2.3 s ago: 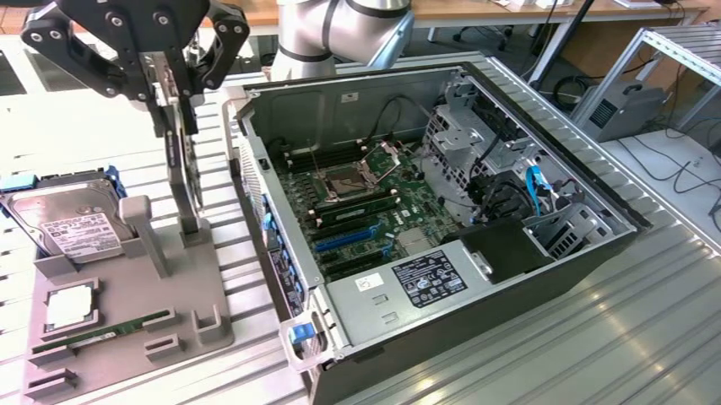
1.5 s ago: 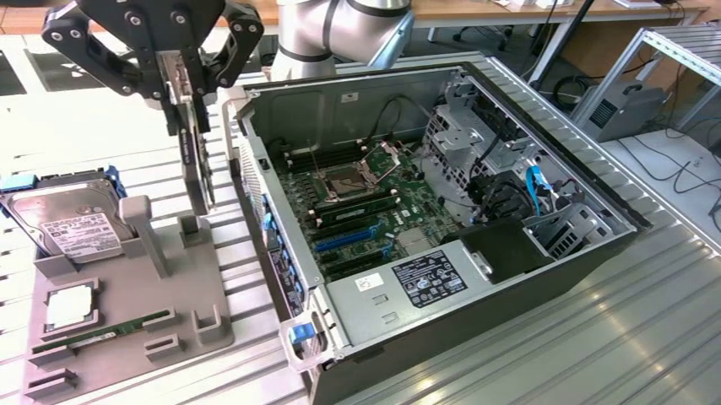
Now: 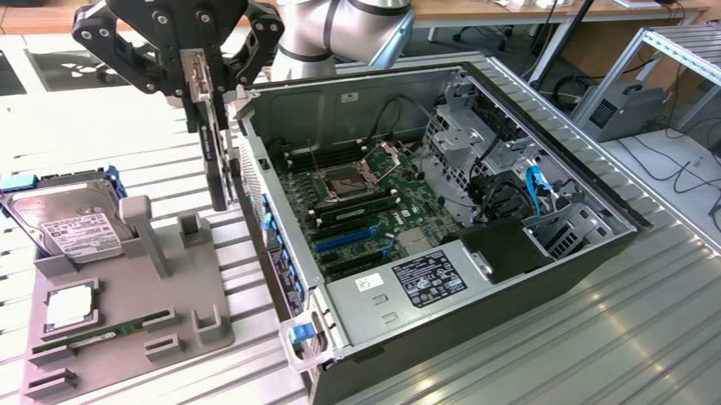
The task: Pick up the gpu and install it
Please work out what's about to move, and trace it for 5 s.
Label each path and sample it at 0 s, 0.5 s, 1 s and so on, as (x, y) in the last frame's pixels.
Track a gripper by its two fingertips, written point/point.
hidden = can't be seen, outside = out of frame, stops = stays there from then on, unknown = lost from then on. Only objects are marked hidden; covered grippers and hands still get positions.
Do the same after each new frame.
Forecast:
graphics card: (212, 135) (217, 134) (224, 133) (231, 133) (256, 133) (282, 133) (307, 133) (324, 133) (330, 135) (335, 137) (339, 138)
gripper: (219, 122)/(198, 125) (225, 122)/(204, 124) (231, 121)/(210, 123) (237, 120)/(216, 123) (242, 119)/(222, 122) (269, 116)/(249, 119) (298, 114)/(279, 116) (329, 115)/(312, 117) (334, 117)/(317, 119) (338, 119)/(322, 121) (342, 120)/(326, 123)

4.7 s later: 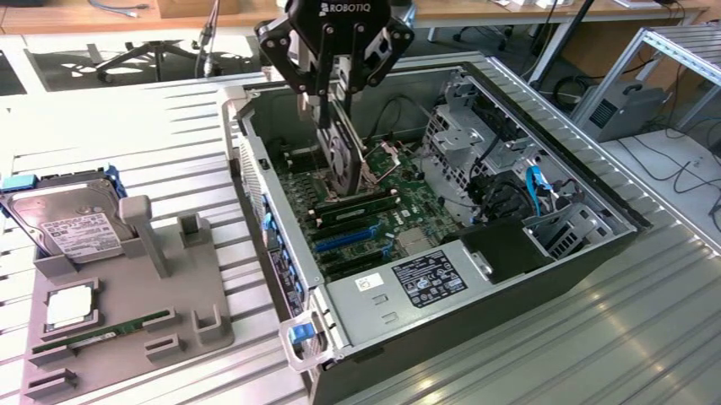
graphics card: (337, 137) (341, 138) (346, 139) (350, 140) (354, 141) (358, 142) (362, 143) (366, 144) (370, 144) (373, 145) (376, 146)
gripper: (340, 120)/(323, 122) (344, 121)/(327, 123) (348, 122)/(332, 124) (351, 123)/(335, 125) (356, 124)/(340, 126) (359, 124)/(344, 126) (363, 125)/(347, 127) (367, 125)/(351, 128) (371, 126)/(356, 128) stops

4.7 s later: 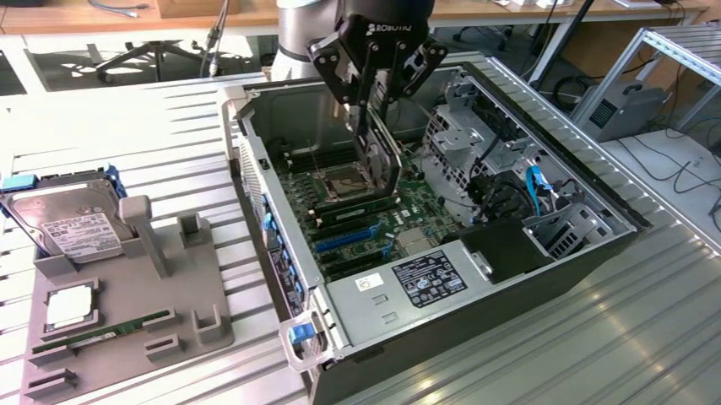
graphics card: (374, 145) (377, 146) (379, 146) (381, 146) (384, 144) (388, 142) (392, 141) (396, 139) (399, 138) (402, 136) (405, 136)
gripper: (375, 126)/(360, 129) (377, 127)/(362, 129) (380, 128)/(365, 130) (381, 127)/(367, 129) (384, 127)/(370, 129) (388, 126)/(374, 128) (392, 125)/(379, 127) (396, 124)/(383, 126) (400, 123)/(386, 124) (403, 121)/(390, 123) (406, 121)/(393, 122)

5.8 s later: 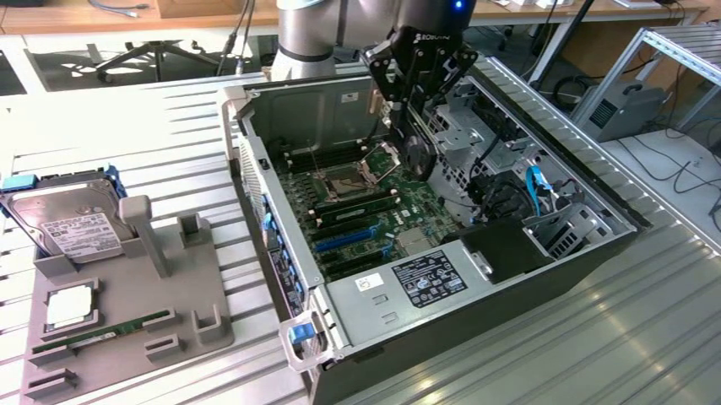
graphics card: (410, 135) (413, 134) (416, 133) (419, 133) (420, 133) stops
gripper: (411, 120)/(399, 122) (414, 120)/(402, 121) (417, 119)/(405, 121) (420, 119)/(408, 121) (422, 119)/(411, 120) (425, 118)/(413, 120) (428, 118)/(417, 120) (427, 120)/(416, 122) stops

